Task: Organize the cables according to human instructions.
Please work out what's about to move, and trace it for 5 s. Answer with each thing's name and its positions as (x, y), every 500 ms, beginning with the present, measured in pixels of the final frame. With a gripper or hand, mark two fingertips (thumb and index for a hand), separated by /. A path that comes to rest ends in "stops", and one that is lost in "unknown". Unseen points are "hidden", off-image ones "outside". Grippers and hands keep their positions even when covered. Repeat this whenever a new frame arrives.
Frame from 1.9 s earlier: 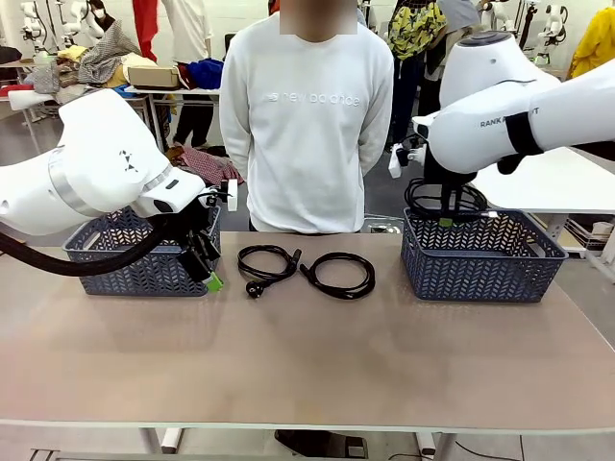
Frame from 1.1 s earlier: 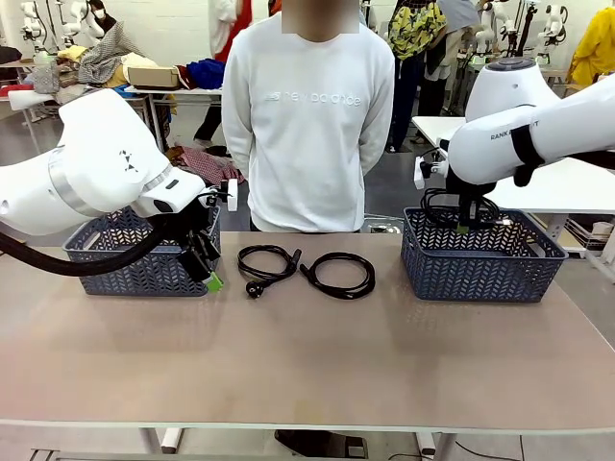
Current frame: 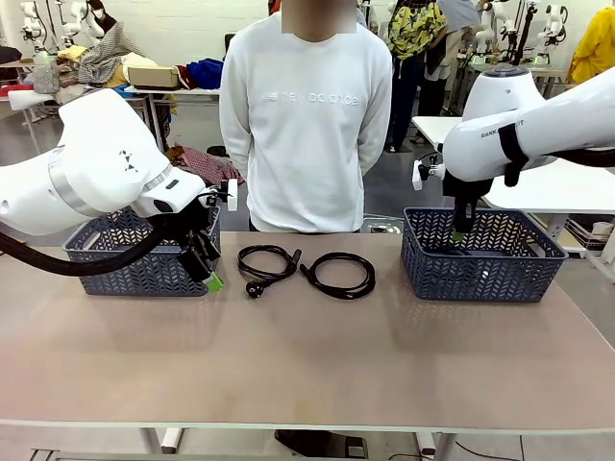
robot's right gripper: (458, 223)/(457, 242) (461, 218)/(460, 241) (463, 217)/(461, 241) (462, 217)/(461, 241) (461, 214)/(456, 237) (455, 227)/(443, 250) (435, 241)/(422, 265) (424, 253)/(413, 279) stops

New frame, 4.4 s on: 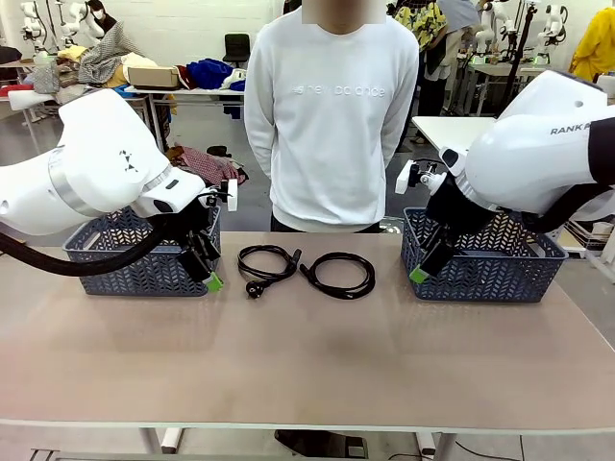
human hand: outside (395, 205)/(407, 208) (444, 182)/(463, 196) (446, 182)/(467, 197) outside outside (454, 186)/(471, 200) (456, 186)/(474, 200) (459, 185)/(477, 200) outside outside
robot's right gripper: (425, 253)/(413, 279) (425, 253)/(413, 279) (425, 253)/(413, 279) (425, 253)/(413, 279) (423, 253)/(411, 279) (385, 247)/(367, 268) (364, 247)/(343, 265) (362, 247)/(340, 264) (361, 248)/(340, 264) (345, 265)/(324, 280) (334, 273)/(313, 289)

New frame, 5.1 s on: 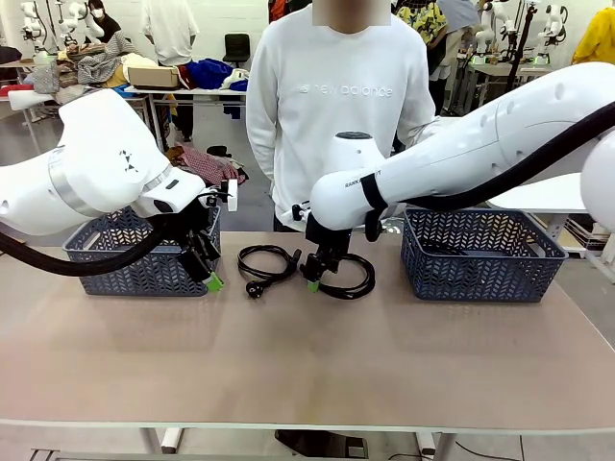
coiled black cable: (340, 276) (340, 276) (340, 276) (339, 275) (337, 271) (343, 262) (359, 237) (381, 212) (412, 205) (439, 204) (439, 206)
robot's right gripper: (333, 274)/(312, 290) (332, 276)/(311, 293) (329, 283)/(314, 294) (323, 288)/(319, 291) (322, 288)/(320, 290) (326, 276)/(322, 278) (335, 254)/(332, 256) (370, 230)/(368, 233) (422, 218)/(422, 221) (442, 223)/(442, 225) (441, 224)/(441, 227)

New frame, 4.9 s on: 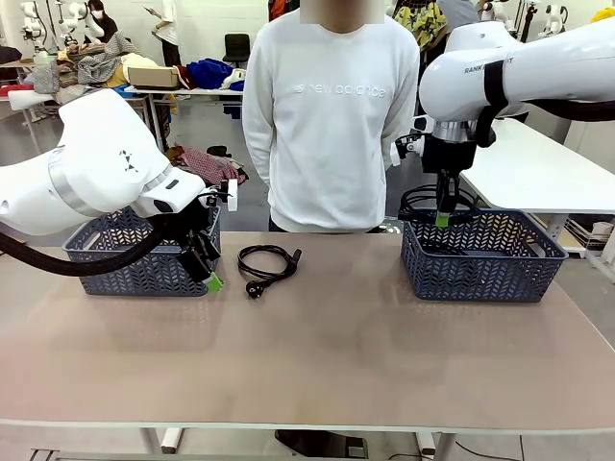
coiled black cable: (439, 206) (440, 206) (452, 217) (462, 227) (460, 230) (452, 255) stops
robot's right gripper: (441, 224)/(441, 227) (442, 225)/(443, 227) (462, 233)/(462, 235) (467, 244)/(468, 247) (464, 245)/(466, 251) (464, 242)/(468, 256) (466, 234)/(471, 254) (465, 228)/(469, 248) (465, 229)/(469, 248) (459, 219)/(458, 238) (445, 227)/(441, 247)

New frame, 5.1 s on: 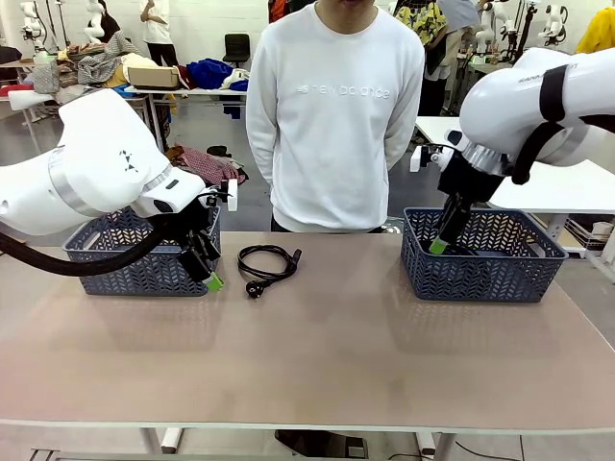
human hand: outside outside outside outside (394, 186)/(404, 190) outside outside outside (475, 184)/(491, 199) stops
robot's right gripper: (441, 231)/(435, 251) (426, 243)/(420, 263) (425, 245)/(420, 265) (425, 245)/(420, 265) (425, 245)/(420, 265) (425, 245)/(420, 265) (425, 245)/(420, 265) (424, 245)/(419, 265) (387, 233)/(396, 257) (349, 230)/(373, 253) (340, 233)/(367, 254)

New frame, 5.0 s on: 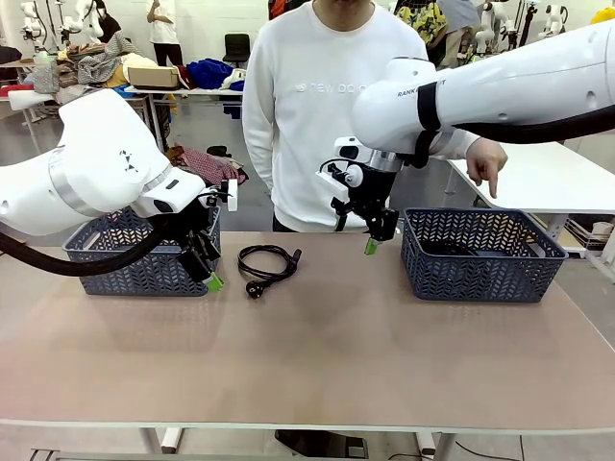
robot's right gripper: (340, 233)/(367, 254) (341, 232)/(368, 253) (320, 241)/(349, 260) (296, 250)/(325, 267) (283, 251)/(312, 266) (281, 254)/(310, 268) (281, 256)/(309, 270) (274, 265)/(302, 280) stops

